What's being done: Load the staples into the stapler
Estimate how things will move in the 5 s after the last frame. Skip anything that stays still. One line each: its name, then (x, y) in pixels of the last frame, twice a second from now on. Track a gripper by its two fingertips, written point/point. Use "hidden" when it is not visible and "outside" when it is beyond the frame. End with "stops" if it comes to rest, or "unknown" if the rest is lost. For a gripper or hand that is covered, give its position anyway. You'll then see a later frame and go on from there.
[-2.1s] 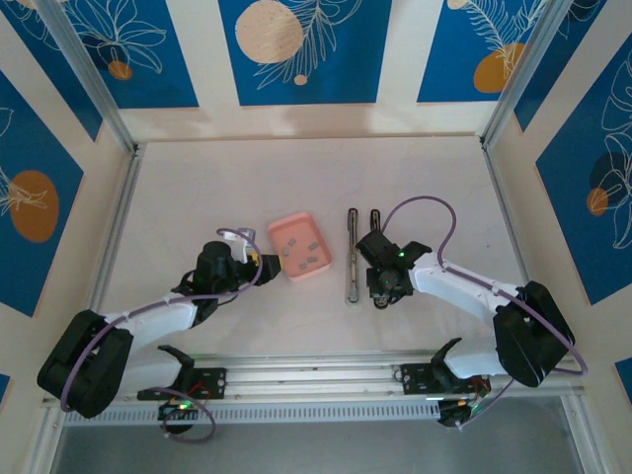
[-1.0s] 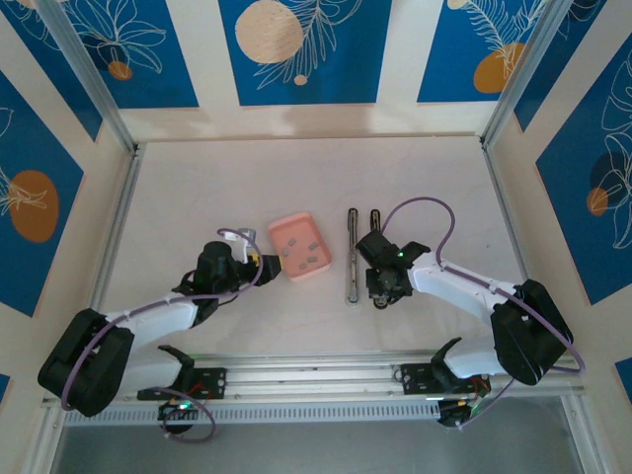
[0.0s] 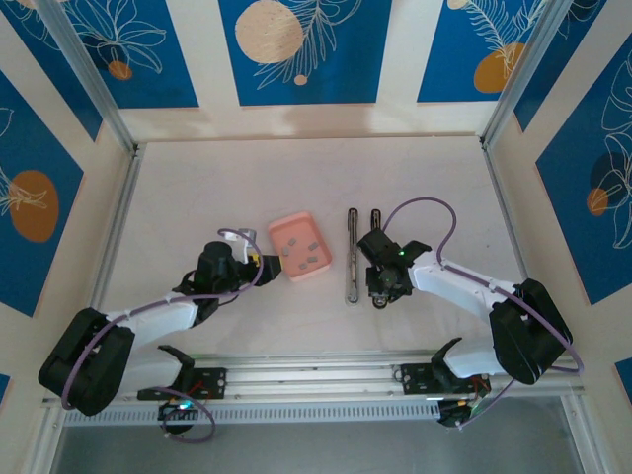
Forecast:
robot's right gripper: (380, 288)/(385, 288) (380, 288)/(384, 288) (379, 289)/(384, 289) (378, 289)/(385, 289) (376, 288)/(386, 288) (378, 284)/(389, 285) (382, 282)/(391, 283) (382, 285)/(390, 286) (381, 287)/(389, 288) (381, 282)/(390, 283) (356, 244)/(370, 244)

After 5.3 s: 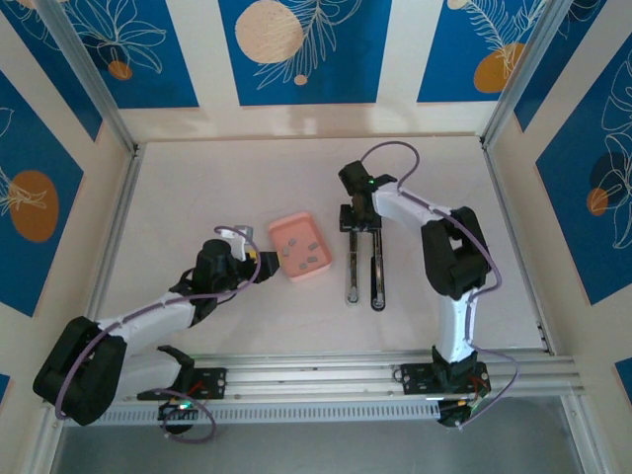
grey stapler: (353, 257) (353, 256) (353, 256) (353, 256) (353, 256) (353, 256) (354, 258) (351, 267) (349, 273) (346, 287) (342, 300)
robot's left gripper: (262, 254)/(278, 255) (257, 255)/(276, 257) (257, 255)/(275, 257) (257, 255)/(275, 257) (258, 255)/(276, 257) (258, 253)/(276, 255) (259, 252)/(277, 254) (258, 247)/(276, 249) (259, 244)/(276, 248) (275, 247)/(286, 260) (291, 259)/(292, 282)
robot's right gripper: (348, 228)/(362, 228) (343, 222)/(356, 222) (344, 222)/(355, 222) (342, 222)/(356, 222) (343, 222)/(358, 221) (344, 225)/(356, 224) (346, 225)/(353, 224) (338, 232)/(345, 231) (332, 238)/(339, 235) (319, 255)/(325, 250) (309, 285)/(310, 277)

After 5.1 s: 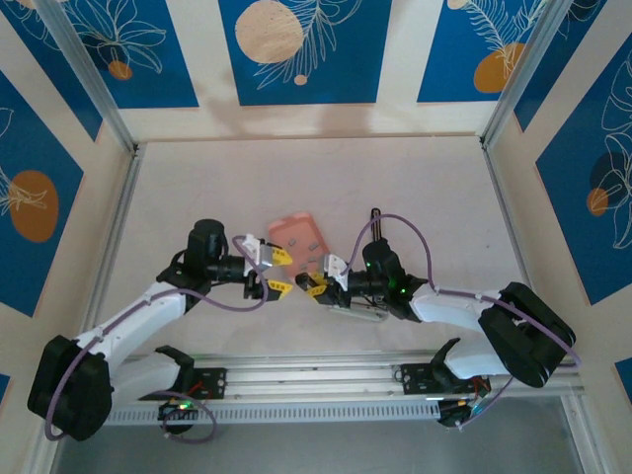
grey stapler: (342, 302) (330, 303) (319, 303) (304, 305) (291, 307) (287, 307) (284, 305) (294, 307) (303, 308) (302, 304) (290, 292)
robot's left gripper: (292, 263)/(292, 286) (298, 278)/(296, 298) (295, 285)/(295, 292) (278, 287)/(278, 295) (270, 290)/(270, 298) (268, 290)/(268, 298) (294, 288)/(295, 295) (320, 292)/(321, 299) (328, 297)/(330, 303) (331, 296)/(333, 302) (306, 265)/(312, 269)
robot's right gripper: (307, 290)/(308, 282) (296, 294)/(296, 286) (294, 297)/(295, 281) (308, 283)/(316, 275) (321, 301)/(331, 302) (318, 304)/(324, 306) (309, 304)/(313, 305) (320, 303)/(328, 306) (345, 295)/(356, 300) (351, 299)/(362, 305) (354, 278)/(365, 283)

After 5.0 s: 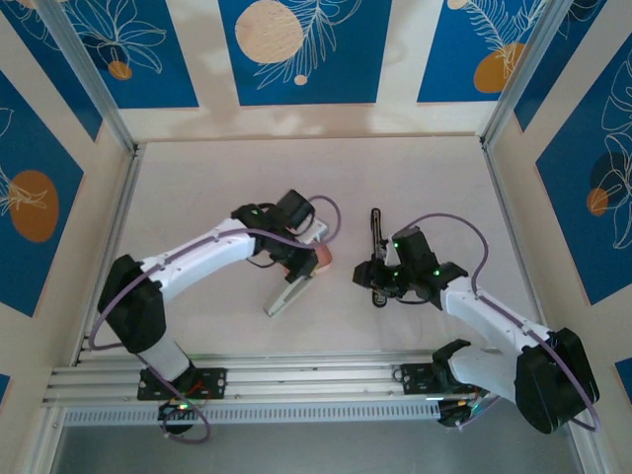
grey stapler: (289, 291) (241, 260) (229, 248) (230, 250) (230, 250) (230, 250) (230, 250) hidden hidden hidden hidden
black stapler: (377, 260) (377, 260) (377, 260) (377, 260) (377, 262) (372, 269) (361, 288) (343, 293) (321, 298) (297, 303) (292, 304)
robot's left gripper: (305, 264)/(310, 267) (235, 228)/(242, 228) (229, 223)/(236, 224) (222, 218)/(244, 218) (220, 217)/(244, 215) (246, 212)/(267, 218) (279, 225)/(285, 244) (305, 265)/(303, 286) (305, 274)/(304, 282) (276, 279)/(276, 288) (269, 285)/(268, 294)
robot's right gripper: (354, 278)/(365, 283) (361, 245)/(377, 248) (369, 233)/(388, 234) (367, 227)/(386, 226) (367, 230)/(375, 229) (354, 237)/(360, 235) (333, 268)/(336, 262) (312, 284)/(312, 276) (306, 287)/(309, 271) (326, 287)/(337, 286) (323, 306)/(332, 310)

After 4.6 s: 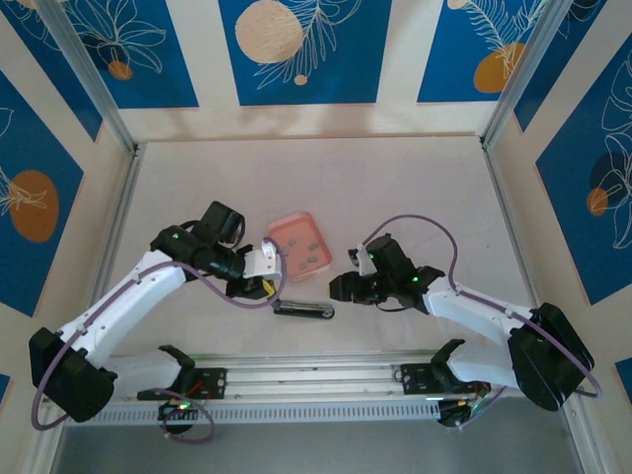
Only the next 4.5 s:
black stapler: (294, 304) (291, 304) (289, 303) (288, 303) (297, 303) (304, 294) (262, 260) (202, 245) (210, 250) (210, 250)
robot's left gripper: (273, 282)/(272, 290) (269, 284)/(269, 293) (283, 287)/(282, 295) (304, 289)/(305, 297) (323, 295)/(324, 303) (333, 291)/(336, 298) (270, 222)/(276, 227) (206, 221)/(214, 222) (192, 214)/(225, 219) (186, 245)/(220, 247)
robot's right gripper: (329, 292)/(340, 294) (321, 308)/(329, 311) (315, 309)/(320, 311) (310, 305)/(315, 307) (336, 296)/(348, 303) (362, 298)/(376, 306) (360, 293)/(375, 301) (351, 284)/(366, 290) (358, 248)/(386, 257) (391, 223)/(423, 224)

